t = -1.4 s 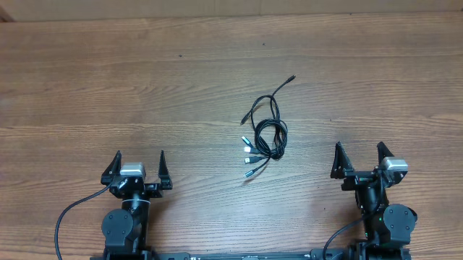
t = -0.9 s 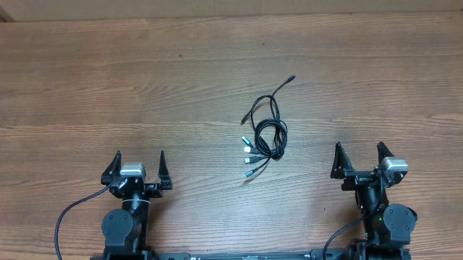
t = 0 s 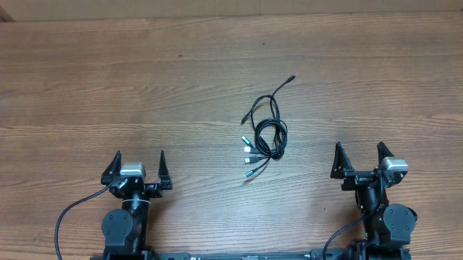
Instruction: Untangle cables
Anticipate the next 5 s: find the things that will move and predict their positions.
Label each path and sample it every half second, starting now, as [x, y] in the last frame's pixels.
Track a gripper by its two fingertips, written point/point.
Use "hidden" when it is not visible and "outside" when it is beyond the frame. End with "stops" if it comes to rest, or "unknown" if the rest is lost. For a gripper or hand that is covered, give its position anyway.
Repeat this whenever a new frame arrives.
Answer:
robot's left gripper: [121, 153]/[161, 152] [121, 153]/[161, 152] [121, 153]/[161, 152] [121, 153]/[161, 152] [121, 153]/[161, 152] [121, 153]/[161, 152] [121, 153]/[161, 152] [124, 146]/[165, 150] [108, 150]/[156, 156] [155, 139]/[193, 162] [159, 142]/[191, 151]

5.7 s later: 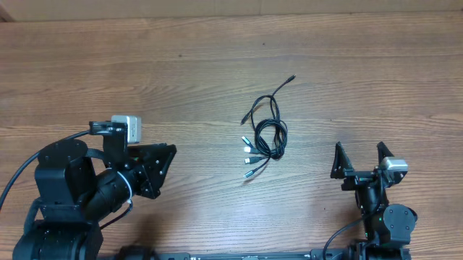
robot's left gripper: [167, 147]/[174, 148] [171, 151]/[172, 152] [169, 152]/[174, 153] [160, 151]/[185, 153] [156, 150]/[190, 152] stops
robot's right gripper: [340, 144]/[378, 143] [340, 144]/[378, 143] [319, 155]/[333, 151] [302, 177]/[306, 169] [308, 178]/[312, 164] [310, 148]/[319, 147] [329, 145]/[351, 159] [312, 138]/[336, 157] [287, 125]/[313, 138] [283, 124]/[300, 130] [286, 128]/[298, 133]

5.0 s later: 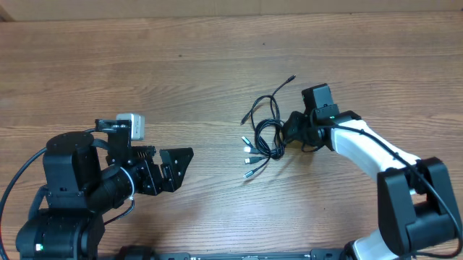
tangled black cable bundle: [268, 133] [266, 134] [265, 134] [260, 140] [245, 146] [219, 167] [215, 162] [210, 164] [207, 165] [202, 162] [194, 155]
robot's left gripper: [156, 150]/[190, 151] [156, 150]/[190, 151] [156, 150]/[190, 151] [156, 150]/[190, 151] [157, 147]/[190, 146] [161, 153]/[188, 140] [160, 169]/[181, 157] [172, 166]/[190, 160] [187, 160]/[194, 157] [192, 170]/[202, 168] [194, 160]/[194, 160]
robot's right gripper: [286, 128]/[298, 133] [283, 131]/[294, 135] [280, 134]/[285, 136] [276, 145]/[276, 145] [265, 143]/[265, 143] [232, 166]/[232, 166] [231, 160]/[231, 160] [224, 161]/[224, 161] [219, 163]/[219, 163] [214, 159]/[214, 159] [213, 161]/[214, 161]

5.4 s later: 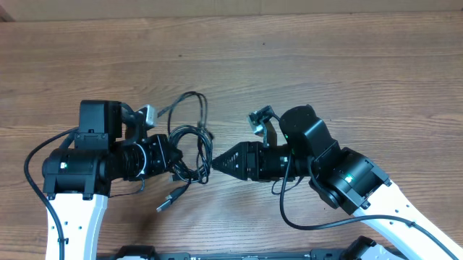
tangled black cable bundle: [188, 149] [189, 149] [191, 150] [188, 152] [181, 153] [177, 153] [181, 153] [184, 154] [188, 154] [188, 156] [167, 156]
robot's left gripper: [179, 155]/[179, 155] [179, 158]/[179, 158] [182, 160]/[182, 160] [181, 160]/[182, 160] [173, 164]/[173, 163] [156, 156]/[156, 155] [169, 148]/[169, 148] [173, 146]/[173, 146] [173, 145]/[174, 145] [176, 151]/[176, 151] [145, 152]/[147, 150]
robot's right gripper: [215, 165]/[228, 167] [216, 163]/[228, 165] [205, 167]/[217, 168] [206, 166]/[206, 166] [198, 165]/[198, 165] [200, 166]/[204, 163] [214, 158]/[232, 156] [211, 152]/[227, 151] [202, 163]/[215, 160] [209, 166]/[209, 166] [218, 187]/[218, 187]

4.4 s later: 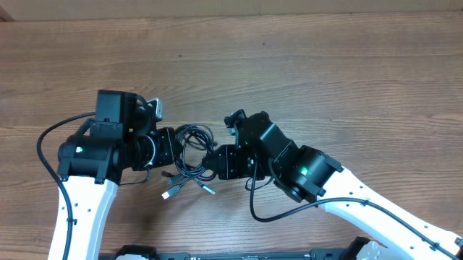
tangled black cable bundle: [192, 156] [172, 154] [149, 163] [125, 172] [106, 179] [107, 178] [108, 178] [107, 178] [106, 180] [130, 158] [148, 150]
robot's left gripper: [180, 149]/[180, 149] [147, 152]/[149, 150] [167, 149]/[167, 149] [148, 157]/[180, 139] [92, 182]/[124, 148] [90, 217]/[103, 176] [83, 227]/[81, 197] [87, 218]/[86, 203] [93, 209]/[93, 209] [108, 168]/[108, 168] [113, 140]/[128, 124]
robot's right gripper: [207, 163]/[207, 163] [216, 184]/[217, 184] [214, 185]/[225, 185] [213, 187]/[234, 186] [215, 187]/[241, 187] [218, 189]/[246, 189] [219, 189]/[249, 189] [210, 181]/[241, 180] [210, 179]/[242, 179] [207, 177]/[239, 176] [207, 176]/[241, 175]

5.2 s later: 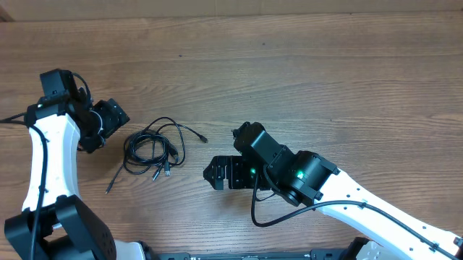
tangled black cable bundle: [153, 149] [153, 149] [159, 143] [167, 135] [188, 134] [201, 140] [201, 140] [198, 143] [203, 145] [198, 143] [192, 141]
robot's left gripper: [103, 140]/[127, 118] [119, 151]/[138, 141] [135, 150]/[135, 149] [141, 129]/[141, 129] [163, 138]/[163, 138] [185, 145]/[185, 145] [187, 142]/[187, 142] [184, 146]/[184, 146] [190, 146]/[190, 146] [190, 145]/[190, 146] [164, 123]/[164, 123]
robot's right gripper: [207, 175]/[241, 174] [208, 173]/[242, 172] [209, 173]/[242, 172] [212, 175]/[243, 175] [201, 173]/[223, 172] [204, 164]/[220, 163] [232, 158]/[249, 162] [222, 144]/[239, 147] [202, 138]/[216, 148] [219, 154]/[219, 154] [258, 163]/[258, 163]

